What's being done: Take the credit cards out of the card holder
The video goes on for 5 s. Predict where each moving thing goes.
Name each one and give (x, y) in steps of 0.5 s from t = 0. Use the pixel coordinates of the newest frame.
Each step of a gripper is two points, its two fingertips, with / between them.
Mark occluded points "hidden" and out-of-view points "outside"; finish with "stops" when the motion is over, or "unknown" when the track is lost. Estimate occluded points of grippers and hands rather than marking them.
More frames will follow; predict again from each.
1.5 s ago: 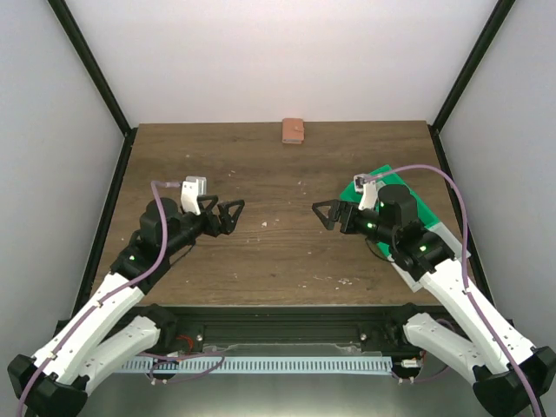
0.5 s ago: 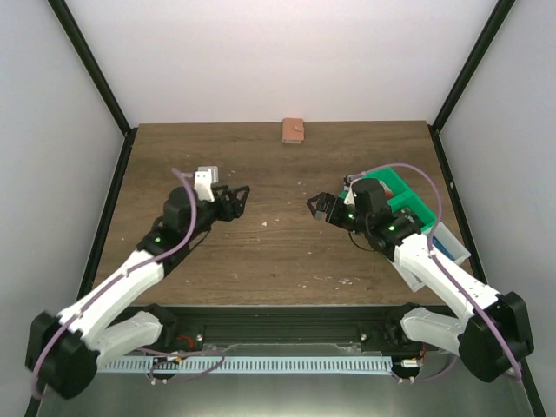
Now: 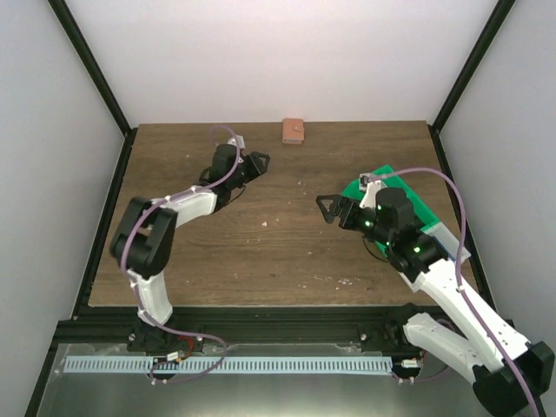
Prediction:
robot's left gripper: (256, 161)/(266, 155) (274, 153)/(280, 143) (280, 139)/(282, 129) (287, 136)/(286, 128) (280, 136)/(280, 129) (278, 137)/(278, 130) (241, 136)/(248, 123) (208, 180)/(229, 173) (200, 200)/(225, 202) (199, 203)/(224, 206) (197, 203)/(223, 206)
robot's right gripper: (316, 192)/(337, 198) (318, 197)/(339, 203) (319, 197)/(340, 203) (320, 194)/(342, 200) (320, 190)/(343, 196) (319, 188)/(342, 195) (298, 146)/(315, 158) (294, 134)/(302, 149) (289, 126)/(292, 139) (293, 128)/(293, 133) (296, 130)/(296, 131)

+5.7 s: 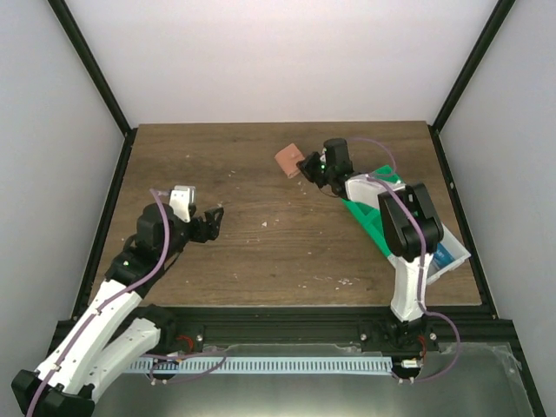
salmon-pink card holder: (290, 161) (279, 220) (280, 250) (281, 250) (281, 250) (281, 251) (283, 253) (277, 255) (269, 258) (267, 262) (277, 257)
robot's left gripper: (194, 206)/(221, 209) (193, 206)/(221, 209) (211, 215)/(235, 217) (228, 240)/(243, 237) (224, 241)/(240, 238) (225, 241)/(240, 237) (225, 241)/(241, 237) (233, 248)/(245, 244) (245, 258)/(254, 254) (251, 258)/(252, 257) (245, 252)/(257, 247)
robot's right gripper: (294, 159)/(294, 160) (287, 228)/(288, 229) (287, 242)/(296, 244) (273, 235)/(282, 234) (265, 241)/(274, 238) (270, 244)/(278, 240) (277, 241)/(277, 241) (274, 248)/(274, 248) (263, 243)/(263, 243) (269, 248)/(269, 248) (283, 245)/(283, 245)

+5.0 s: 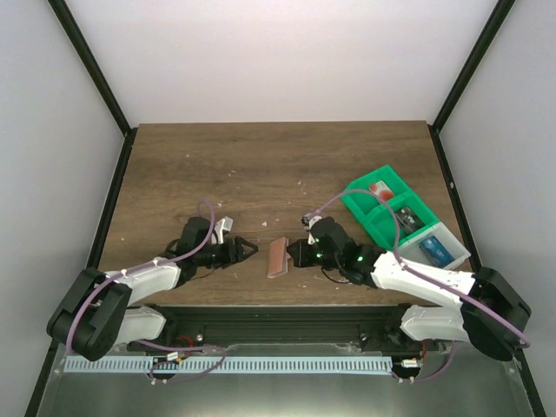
robot's left gripper: (245, 252)/(257, 248) (246, 251)/(258, 246) (246, 254)/(257, 250) (251, 256)/(252, 255) (250, 261)/(250, 261) (250, 261)/(250, 261) (249, 261)/(249, 261) (246, 258)/(249, 257) (263, 249)/(266, 248) (267, 259)/(269, 258) (268, 261)/(272, 259)
robot's right gripper: (283, 245)/(283, 245) (277, 246)/(277, 246) (292, 243)/(292, 243) (296, 247)/(305, 249) (280, 250)/(287, 251) (257, 257)/(264, 257) (265, 251)/(274, 251) (281, 251)/(284, 251) (259, 247)/(261, 247) (265, 250)/(267, 250) (280, 249)/(283, 249)

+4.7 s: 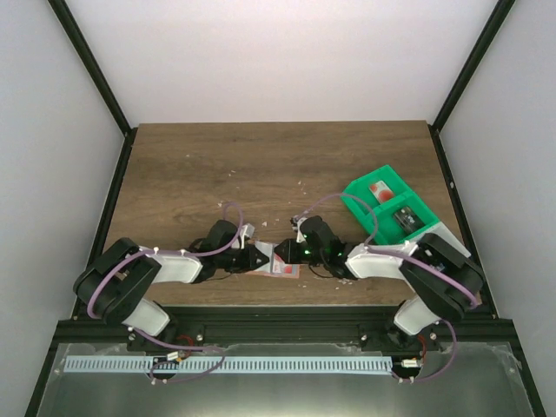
red and white credit card: (283, 260) (282, 260) (281, 260) (280, 259) (280, 259) (279, 259) (278, 259) (277, 259) (270, 259) (261, 250) (264, 248)
robot's left gripper: (267, 259)/(269, 259) (269, 261)/(273, 260) (270, 261)/(275, 260) (271, 262)/(274, 261) (272, 263)/(272, 263) (271, 263)/(271, 263) (268, 263)/(268, 263) (270, 263)/(270, 263) (260, 263)/(260, 263) (253, 255)/(253, 255) (255, 248)/(255, 248)
robot's right gripper: (271, 247)/(273, 247) (283, 251)/(285, 252) (286, 255)/(287, 255) (286, 254)/(286, 255) (286, 254)/(287, 255) (285, 254)/(286, 254) (285, 254)/(286, 254) (283, 255)/(284, 255) (279, 256)/(281, 256) (281, 255)/(282, 255) (273, 226)/(280, 223)

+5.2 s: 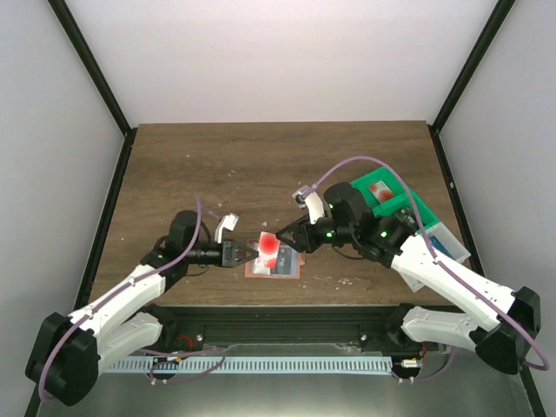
red and white credit card: (268, 249) (279, 263) (283, 269) (283, 269) (283, 265) (283, 258) (315, 198) (370, 174) (379, 187) stops
robot's left gripper: (258, 253)/(258, 253) (269, 264)/(269, 264) (272, 267)/(272, 267) (271, 267)/(271, 267) (271, 267)/(271, 267) (268, 251)/(273, 258) (243, 225)/(265, 237) (245, 227)/(266, 240) (246, 229)/(266, 243) (248, 232)/(266, 247) (248, 232)/(266, 248)
robot's right gripper: (272, 230)/(281, 225) (270, 242)/(278, 236) (276, 243)/(281, 237) (278, 243)/(283, 237) (281, 249)/(283, 246) (280, 242)/(280, 242) (313, 185)/(313, 185) (375, 161)/(375, 161) (387, 175)/(387, 175) (390, 179)/(390, 179) (394, 174)/(394, 174)

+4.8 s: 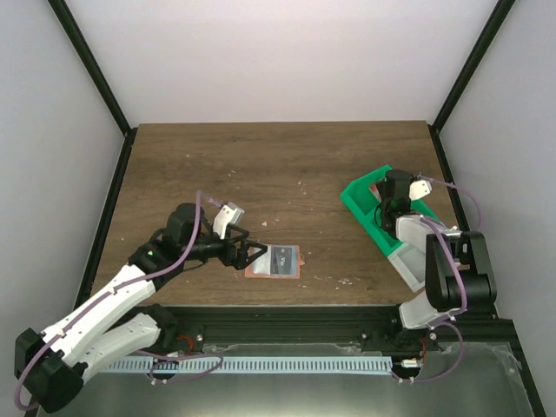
robot's left gripper: (248, 232)/(266, 248) (248, 232)/(266, 248) (248, 232)/(266, 248) (247, 231)/(266, 248) (246, 230)/(265, 246) (252, 237)/(271, 247) (253, 252)/(266, 249) (254, 257)/(263, 254) (254, 259)/(260, 256) (262, 251)/(267, 247) (261, 257)/(267, 254)
robot's right gripper: (392, 176)/(392, 176) (395, 171)/(395, 171) (392, 174)/(392, 175) (394, 174)/(395, 179) (391, 171)/(393, 178) (366, 164)/(371, 170) (305, 214)/(312, 217) (278, 248)/(285, 250) (274, 253)/(282, 255) (288, 253)/(295, 254) (290, 248)/(296, 249)

